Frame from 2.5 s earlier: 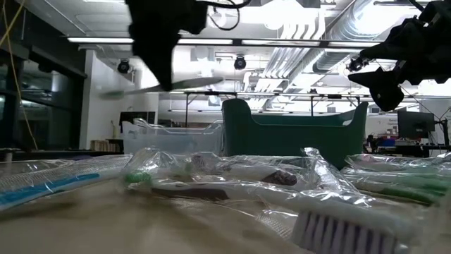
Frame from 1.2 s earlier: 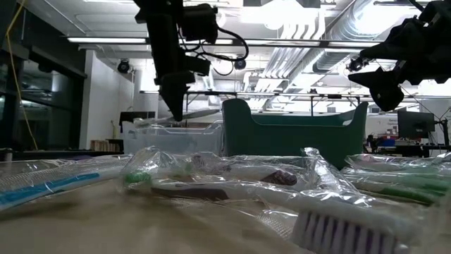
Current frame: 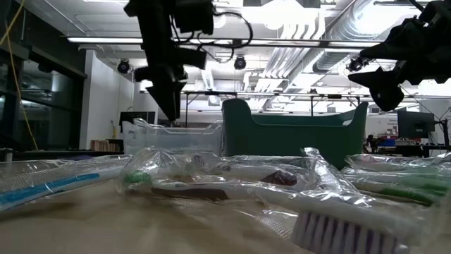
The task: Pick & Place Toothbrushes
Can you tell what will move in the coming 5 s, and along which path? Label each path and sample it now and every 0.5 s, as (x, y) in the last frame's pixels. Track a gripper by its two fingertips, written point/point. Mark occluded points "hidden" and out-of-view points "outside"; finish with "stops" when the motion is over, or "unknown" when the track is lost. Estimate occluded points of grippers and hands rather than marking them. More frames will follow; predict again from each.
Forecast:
wrapped blue toothbrush: (48, 186) (48, 186) (48, 186) (48, 186) (46, 185) (44, 185) (43, 180) (39, 146) (92, 60) (188, 36) (233, 34)
wrapped maroon and white toothbrush: (271, 200) (271, 200) (271, 200) (271, 200) (265, 199) (259, 198) (251, 197) (256, 197) stops
robot's left gripper: (176, 118)/(172, 121) (156, 116)/(151, 115) (109, 109)/(114, 102) (85, 136)/(99, 120) (78, 185)/(93, 175) (79, 192)/(92, 186) (67, 202)/(69, 202) (43, 157)/(41, 155) (147, 54)/(147, 51) (245, 19)/(246, 16) (272, 10)/(273, 8)
robot's right gripper: (360, 58)/(350, 78) (360, 58)/(350, 78) (360, 58)/(350, 78) (360, 59)/(350, 79) (359, 64)/(349, 84) (359, 65)/(349, 85) (359, 65)/(349, 85) (359, 65)/(349, 85) (356, 53)/(349, 79) (355, 18)/(345, 46) outside/(323, 5)

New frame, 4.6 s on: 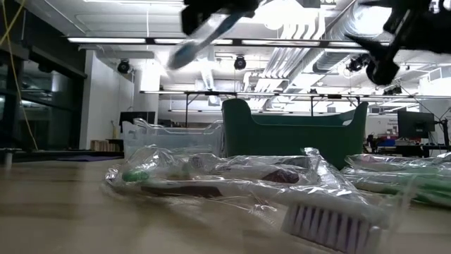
wrapped blue toothbrush: (210, 34) (238, 34) (242, 33) (246, 33) (259, 50) (276, 78) (290, 100) (298, 116) (297, 131) (296, 137) (296, 137)
robot's left gripper: (256, 14)/(256, 11) (272, 12)/(273, 10) (277, 5)/(278, 3) (277, 5)/(278, 3) (245, 22)/(248, 4) (214, 19)/(217, 6) (189, 41)/(188, 35) (185, 48)/(178, 48) (188, 60)/(180, 61) (185, 61)/(175, 62) (190, 72)/(179, 72)
robot's right gripper: (356, 4)/(344, 33) outside outside outside outside (299, 54)/(300, 56) (299, 69)/(301, 73) (292, 67)/(301, 79) (297, 43)/(304, 58) (301, 30)/(305, 44) (305, 49)/(310, 59)

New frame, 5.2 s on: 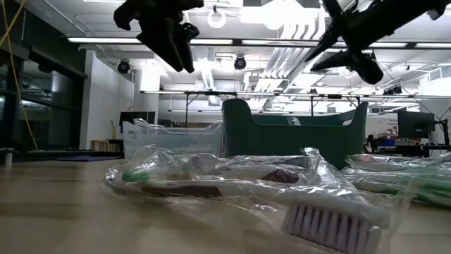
wrapped blue toothbrush: (296, 137) (296, 137) (296, 137) (287, 137) hidden hidden hidden hidden hidden hidden hidden
wrapped green toothbrush: (166, 171) (166, 171) (166, 171) (166, 171) (166, 171) (166, 171) (166, 171) (166, 171) (166, 171) (163, 171) (145, 172)
robot's left gripper: (191, 73)/(181, 71) (189, 74)/(183, 70) (189, 74)/(183, 70) (189, 74)/(183, 70) (188, 74)/(182, 70) (184, 76)/(183, 70) (169, 105)/(176, 99) (159, 131)/(173, 122) (148, 132)/(169, 122) (164, 153)/(189, 140) (140, 182)/(162, 178)
robot's right gripper: (305, 63)/(310, 70) (298, 98)/(299, 98) (311, 109)/(311, 109) (298, 130)/(298, 130) (281, 114)/(281, 114) (310, 73)/(311, 73) (344, 64)/(344, 65) (347, 49)/(347, 49) (350, 33)/(349, 33) (343, 31)/(343, 31) (339, 27)/(339, 27)

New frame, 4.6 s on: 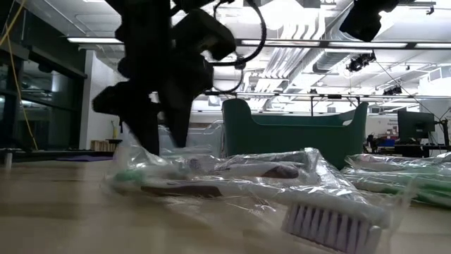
wrapped green toothbrush: (162, 171) (141, 172) (120, 151) (117, 121) (144, 104) (159, 114) (173, 124) (173, 133) (173, 136) stops
wrapped maroon and white toothbrush: (256, 197) (248, 195) (159, 194) (92, 193) stops
wrapped purple and white toothbrush: (243, 169) (242, 166) (262, 171) (276, 174) stops
robot's left gripper: (158, 161)/(182, 150) (139, 187)/(160, 184) (131, 191)/(132, 191) (137, 125)/(137, 125) (162, 101)/(162, 101) (179, 106)/(180, 106) (178, 125)/(179, 125) (176, 133)/(176, 133) (170, 132)/(172, 131) (167, 125)/(169, 123) (168, 120)/(168, 115)
robot's right gripper: (343, 30)/(342, 31) (338, 26)/(338, 27) (338, 26)/(338, 26) (337, 26)/(337, 26) stops

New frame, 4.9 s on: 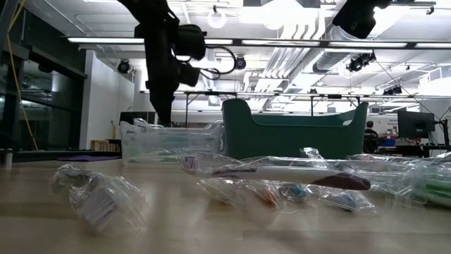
wrapped maroon and white toothbrush: (92, 193) (92, 193) (92, 193) (92, 193) (92, 193) (92, 193) (92, 191) (92, 188) (130, 124) (191, 60) (244, 35)
robot's left gripper: (166, 124)/(167, 120) (182, 89)/(181, 83) (188, 63)/(185, 56) (167, 46)/(143, 31) (165, 71)/(116, 60) (132, 132)/(53, 129) (137, 183)/(62, 193) (107, 197)/(80, 201) (113, 147)/(111, 148) (191, 80)/(190, 80) (262, 25)/(262, 25)
robot's right gripper: (335, 23)/(335, 24) (335, 23)/(335, 24) (335, 23)/(335, 24) (335, 23)/(335, 24) (333, 22)/(333, 22) (330, 18)/(330, 18) (329, 16)/(329, 17) (328, 15)/(328, 16) (328, 15)/(328, 16) (327, 14)/(327, 14) outside

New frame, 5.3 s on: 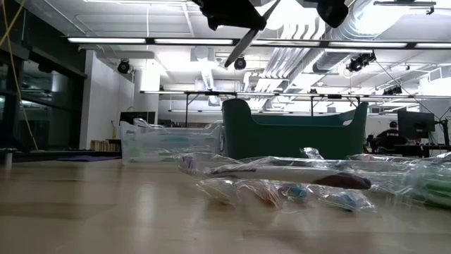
wrapped maroon and white toothbrush: (253, 30) (252, 28) (247, 24) (248, 22) (253, 29) (262, 42) (271, 55) (273, 91) (273, 108) (275, 125) hidden
robot's left gripper: (263, 27)/(263, 26) (257, 29)/(257, 29) (253, 25)/(254, 24) (254, 21)/(254, 20) (256, 17)/(256, 17) (246, 17)/(247, 14) (197, 23)/(195, 20) (190, 29)/(188, 27) stops
robot's right gripper: outside outside/(303, 0) outside/(287, 2) outside outside outside (274, 37)/(275, 38) (278, 84)/(279, 84) (276, 103)/(277, 104) (275, 103)/(285, 109) (281, 90)/(293, 98)

